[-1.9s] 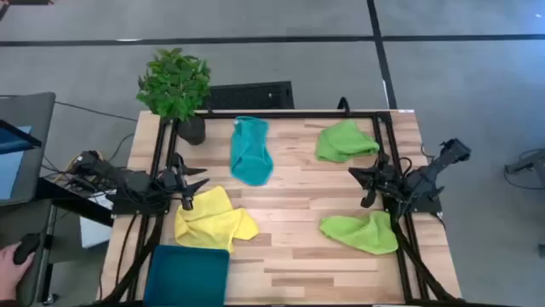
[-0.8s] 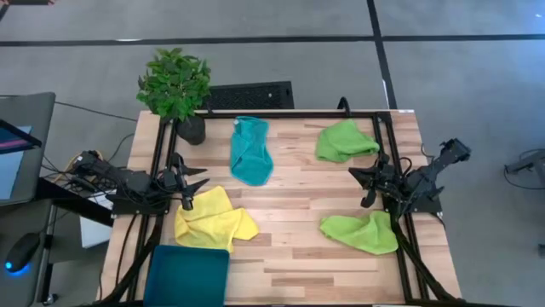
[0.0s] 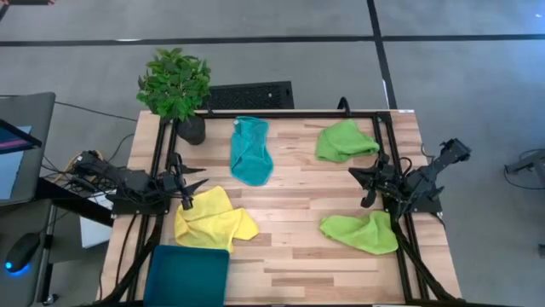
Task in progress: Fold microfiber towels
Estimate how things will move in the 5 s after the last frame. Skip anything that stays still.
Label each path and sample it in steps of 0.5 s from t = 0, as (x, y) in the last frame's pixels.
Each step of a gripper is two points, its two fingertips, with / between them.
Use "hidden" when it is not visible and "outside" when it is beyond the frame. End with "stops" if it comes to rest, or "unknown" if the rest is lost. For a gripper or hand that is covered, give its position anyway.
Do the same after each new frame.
robot's left gripper: (207, 170)/(209, 179) (212, 165)/(214, 174) (231, 182)/(231, 190) (238, 183)/(238, 191) (244, 170)/(245, 178) (246, 145)/(251, 150) (245, 146)/(250, 150) stops

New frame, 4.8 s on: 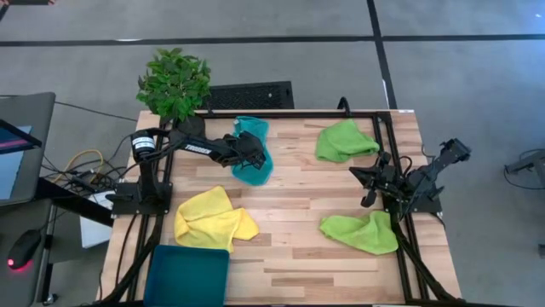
teal microfiber towel: (251, 153) (251, 153) (255, 164) (261, 178) (266, 188) stops
robot's left gripper: (247, 149)/(252, 152) (248, 150)/(249, 150) (257, 156)/(257, 156) (266, 186)/(266, 186) (265, 183)/(266, 185) (263, 178)/(268, 183) (260, 173)/(265, 178) (257, 175)/(262, 181) (248, 187)/(252, 194) stops

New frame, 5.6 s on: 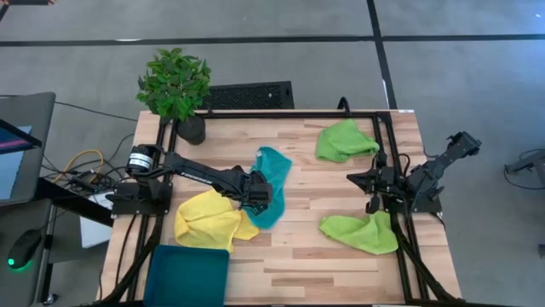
robot's left gripper: (251, 187)/(256, 192) (253, 189)/(253, 190) (240, 182)/(240, 182) (226, 190)/(226, 190) (227, 190)/(228, 191) (226, 181)/(231, 184) (218, 185)/(224, 189) (217, 198)/(222, 202) (216, 202)/(221, 206) stops
robot's right gripper: (347, 177)/(347, 175) (347, 177)/(347, 175) (347, 177)/(347, 175) (346, 178)/(347, 176) (346, 178)/(347, 175) (347, 177)/(347, 175) (343, 179)/(343, 177) (312, 194)/(312, 193) (288, 219)/(287, 217) (275, 226)/(271, 217) (268, 230)/(264, 221)

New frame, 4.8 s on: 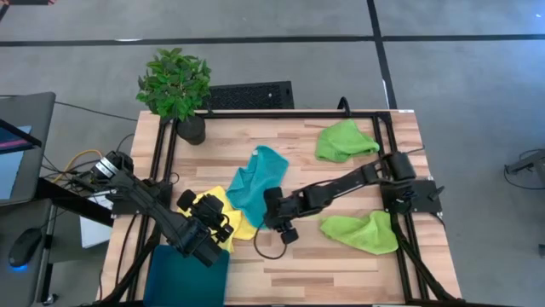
teal microfiber towel: (259, 187) (259, 187) (259, 187) (259, 187) (262, 182) (267, 183) (272, 184) (278, 188) stops
robot's left gripper: (216, 203)/(221, 207) (216, 203)/(221, 207) (216, 203)/(221, 207) (217, 203)/(222, 208) (222, 203)/(227, 208) (242, 192)/(247, 196) (249, 196)/(254, 201) (249, 199)/(249, 205) (262, 200)/(261, 206) stops
robot's right gripper: (270, 227)/(266, 217) (266, 230)/(263, 222) (266, 231)/(262, 223) (266, 227)/(265, 222) (276, 219)/(276, 219) (284, 217)/(284, 217) (294, 216)/(293, 216) (305, 221)/(305, 220) stops

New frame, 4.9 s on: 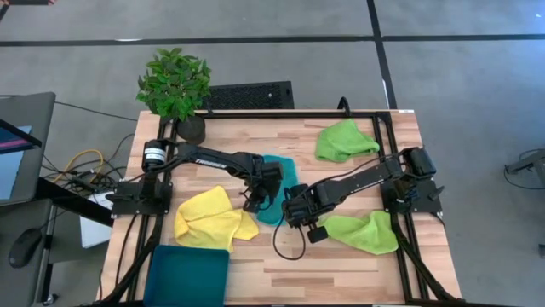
teal microfiber towel: (278, 189) (277, 189) (277, 189) (276, 189) (276, 191) (274, 194) (275, 182) (276, 176) (276, 171) (277, 166) (280, 176)
robot's left gripper: (265, 196)/(263, 202) (265, 199)/(263, 205) (266, 202)/(263, 207) (260, 203)/(259, 204) (257, 214)/(257, 214) (252, 227)/(252, 227) (255, 188)/(255, 188) (242, 139)/(242, 139) (236, 113)/(236, 113) (237, 155)/(237, 155) (244, 196)/(244, 196)
robot's right gripper: (302, 220)/(302, 219) (302, 219)/(302, 219) (302, 219)/(302, 218) (303, 217)/(303, 217) (307, 215)/(306, 215) (312, 211)/(312, 211) (309, 187)/(309, 186) (316, 133)/(316, 133) (312, 110)/(312, 110) (312, 154)/(312, 154) (317, 194)/(317, 194)

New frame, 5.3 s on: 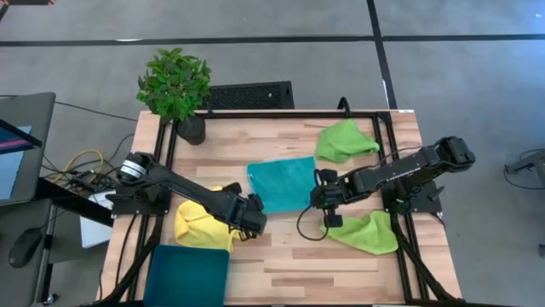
robot's left gripper: (247, 210)/(247, 210) (245, 188)/(245, 188) (242, 173)/(242, 173) (241, 167)/(242, 167) (241, 162)/(245, 165) (242, 162)/(244, 164) (241, 165)/(246, 170) (247, 189)/(249, 196) (247, 196)/(249, 203) stops
robot's right gripper: (318, 202)/(318, 202) (314, 183)/(314, 182) (313, 170)/(313, 170) (311, 167)/(312, 166) (311, 170)/(312, 163) (311, 172)/(312, 159) (310, 170)/(312, 158) (311, 191)/(310, 177) (310, 199)/(307, 187) (311, 193)/(309, 181) (312, 192)/(312, 181)

